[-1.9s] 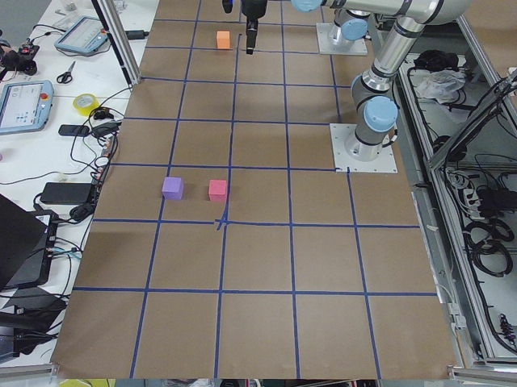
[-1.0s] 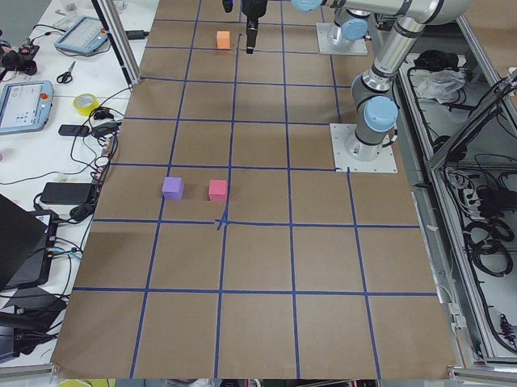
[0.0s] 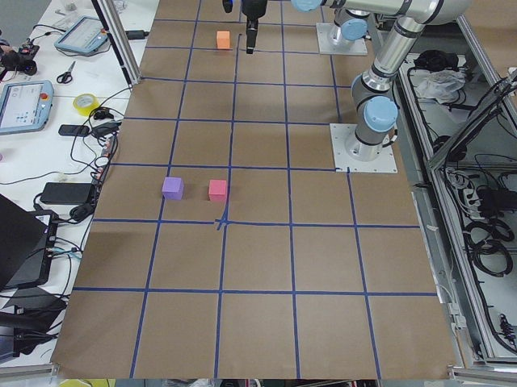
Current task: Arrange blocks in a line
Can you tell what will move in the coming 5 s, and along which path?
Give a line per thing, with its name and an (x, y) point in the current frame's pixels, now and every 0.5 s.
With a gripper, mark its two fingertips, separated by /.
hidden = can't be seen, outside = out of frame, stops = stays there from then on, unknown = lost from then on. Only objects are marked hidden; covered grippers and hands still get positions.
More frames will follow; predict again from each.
orange cube: (223, 40) (223, 40) (223, 40) (223, 40) (223, 40) (222, 39) (221, 38) (219, 40) (216, 51) (216, 68) (217, 80)
robot's right gripper: outside outside (232, 14)/(233, 3) (221, 35)/(223, 25) (221, 44)/(223, 34) (221, 48)/(222, 38) (221, 48)/(222, 41) (215, 46)/(216, 40) (213, 60)/(213, 54) (213, 82)/(213, 75) (214, 89)/(215, 82)

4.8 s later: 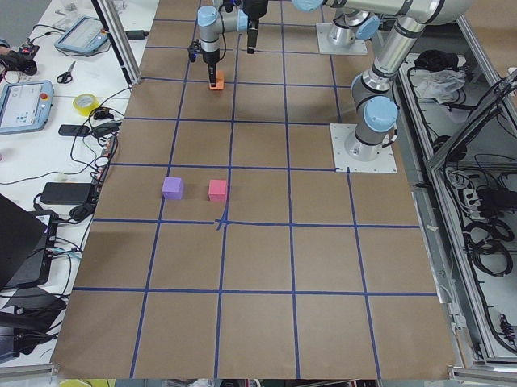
robot's left gripper: (250, 54)/(251, 36) (250, 54)/(251, 36) (250, 54)/(251, 36) (250, 54)/(251, 36) (250, 54)/(251, 37) (250, 54)/(250, 37) (250, 54)/(251, 37) (250, 54)/(251, 37) (247, 58)/(247, 41) (238, 64)/(239, 46) (218, 68)/(219, 52)
robot's right gripper: (214, 88)/(214, 81) (214, 90)/(215, 83) (213, 88)/(215, 77) (216, 64)/(219, 53) (230, 27)/(233, 16) (242, 16)/(244, 5) (241, 2)/outside outside outside stops

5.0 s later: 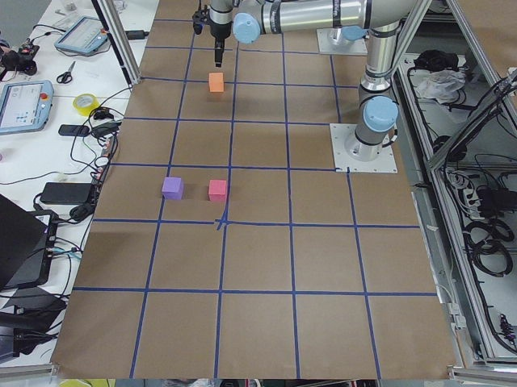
orange cube: (217, 82) (217, 82) (217, 82) (217, 82) (217, 82) (213, 87) (206, 96) (200, 105) (196, 128) (193, 164) (191, 179)
robot's left gripper: (218, 67)/(220, 51) (211, 74)/(213, 59) (213, 80)/(214, 66) (215, 85)/(216, 72) (217, 88)/(217, 75) (218, 88)/(218, 78) (217, 84)/(217, 76) (202, 98)/(201, 90) (199, 138)/(198, 128) (197, 178)/(197, 167) (193, 185)/(194, 174)

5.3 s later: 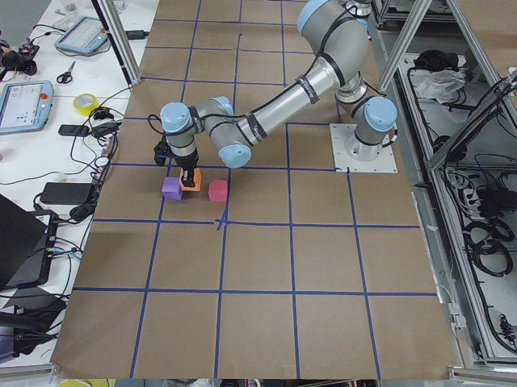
orange cube: (191, 179) (191, 180) (192, 182) (193, 185) (194, 188) stops
robot's left gripper: (192, 186)/(194, 174) (192, 187)/(194, 175) (191, 189)/(194, 177) (194, 192)/(196, 181) (195, 195)/(197, 183) (196, 197)/(198, 185) (196, 199)/(199, 179) (205, 179)/(208, 158) (233, 139)/(234, 118) (241, 94)/(238, 75) (239, 52)/(239, 36)

